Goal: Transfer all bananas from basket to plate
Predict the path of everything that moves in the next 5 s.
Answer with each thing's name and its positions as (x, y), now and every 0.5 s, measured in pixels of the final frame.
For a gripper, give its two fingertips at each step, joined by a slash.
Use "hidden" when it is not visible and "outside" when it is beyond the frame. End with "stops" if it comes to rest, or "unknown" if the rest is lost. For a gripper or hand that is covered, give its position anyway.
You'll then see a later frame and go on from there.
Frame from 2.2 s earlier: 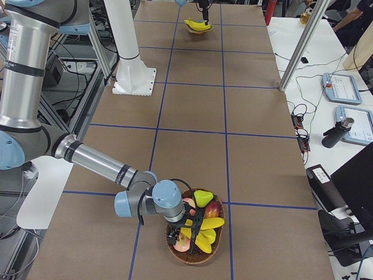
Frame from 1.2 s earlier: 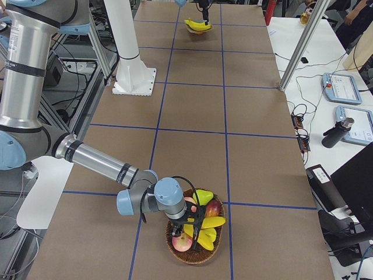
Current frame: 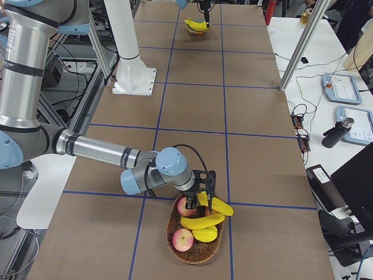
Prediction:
yellow banana: (216, 204) (221, 169) (227, 134) (233, 99) (226, 79) (221, 70) (217, 64) (217, 61) (216, 59) stops
robot's left gripper: (207, 25)/(207, 27) (211, 30)/(212, 31) (214, 39)/(215, 39) (214, 43)/(216, 42) (214, 47)/(217, 45) (214, 52)/(218, 48) (213, 53)/(218, 48) (212, 53)/(217, 48) (210, 57)/(214, 52) (210, 58)/(214, 54) (211, 59)/(214, 55)
robot's right gripper: (196, 196)/(195, 206) (220, 160)/(219, 168) (226, 120)/(225, 128) (224, 90)/(223, 97) (215, 69)/(214, 76) (209, 62)/(208, 68) (206, 58)/(206, 64) (205, 55)/(205, 62) (204, 54)/(205, 61) stops

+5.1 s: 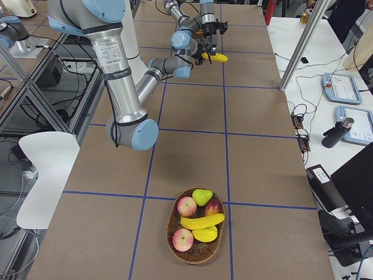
yellow banana: (214, 57) (213, 57) (213, 56) (212, 47) (211, 35) (210, 26) (208, 23) (206, 19) (204, 21) (201, 22) (199, 23)
robot's left gripper: (211, 59)/(214, 55) (210, 59)/(212, 57) (210, 60)/(212, 57) (211, 51)/(213, 49) (212, 36)/(213, 36) (210, 28)/(210, 30) (208, 23)/(208, 25) (205, 20)/(205, 23) (201, 21)/(201, 25) (199, 23)/(199, 27) (198, 24)/(199, 27)
robot's right gripper: (203, 52)/(203, 59) (202, 51)/(203, 59) (198, 47)/(200, 63) (199, 58)/(200, 74) (202, 68)/(202, 84) (203, 72)/(203, 88) stops

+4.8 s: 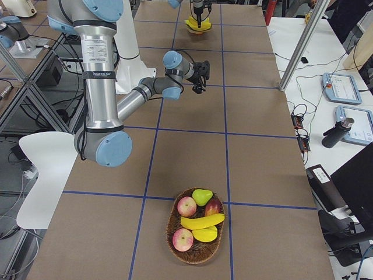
robot's left gripper: (198, 24)/(199, 27) (199, 24)/(199, 27) (199, 21)/(199, 28) (200, 20)/(200, 28) (205, 26)/(205, 32) (206, 28)/(206, 34) (206, 28)/(206, 34) (204, 30)/(204, 35) stops
robot's right gripper: (205, 75)/(204, 90) (205, 75)/(204, 90) (205, 74)/(204, 90) (205, 74)/(204, 89) (208, 81)/(207, 96) (219, 110)/(220, 126) (216, 155)/(216, 173) (201, 192)/(203, 213) (200, 204)/(203, 226) (202, 208)/(204, 230) (201, 212)/(203, 232)

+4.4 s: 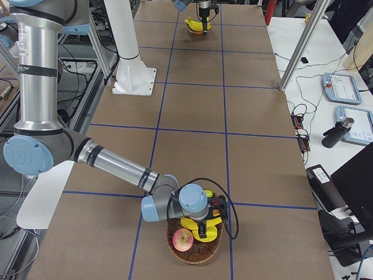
long yellow banana: (203, 222) (202, 223) (202, 223) (203, 222) (206, 221) (209, 219) (212, 214) (216, 206) (223, 166) (230, 127) (233, 96)
robot's left gripper: (203, 30)/(204, 35) (203, 30)/(204, 35) (204, 29)/(205, 35) (204, 29)/(205, 34) (204, 29)/(205, 34) (204, 30)/(205, 35) (204, 30)/(205, 35) (205, 30)/(206, 35) (207, 31)/(208, 35) (211, 32)/(211, 36) (216, 37)/(216, 39)
robot's right gripper: (202, 208)/(204, 229) (201, 211)/(203, 232) (200, 214)/(202, 232) (200, 218)/(201, 229) (206, 211)/(207, 221) (206, 213)/(207, 224) (207, 216)/(208, 227) (215, 202)/(216, 214) (229, 159)/(229, 169) (236, 118)/(237, 127) (232, 92)/(232, 99)

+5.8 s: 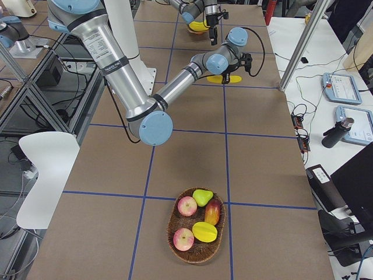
long yellow banana: (224, 79) (214, 67) (211, 64) (210, 62) (210, 60) (210, 58) (210, 58) (210, 57) (210, 56) (209, 56) (210, 49)
robot's left gripper: (214, 46)/(211, 46) (211, 49)/(207, 48) (206, 52)/(201, 51) (204, 54)/(200, 52) (204, 56)/(199, 55) stops
robot's right gripper: (220, 71)/(220, 78) (214, 65)/(214, 72) (209, 60)/(210, 67) (209, 57)/(210, 64) (209, 56)/(210, 63) (209, 55)/(210, 61) (209, 54)/(210, 61) (209, 54)/(210, 60) (209, 53)/(209, 60) (208, 49)/(209, 61) (209, 51)/(211, 65)

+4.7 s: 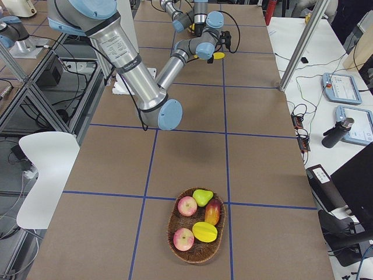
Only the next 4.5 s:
long yellow banana: (209, 56) (211, 44) (213, 32) (210, 24) (208, 16) (207, 11) (206, 9) (204, 11) (203, 14) (202, 17)
robot's left gripper: (201, 59)/(199, 58) (203, 52)/(202, 52) (209, 34)/(209, 34) (206, 24)/(206, 24) (201, 20)/(200, 21) (200, 12)/(198, 14) (197, 10)/(196, 13) (195, 13)/(193, 15) (193, 16)/(191, 18) (193, 17)/(191, 19)
robot's right gripper: (207, 48)/(209, 61) (212, 55)/(213, 69) (216, 63)/(216, 77) (217, 67)/(217, 81) stops

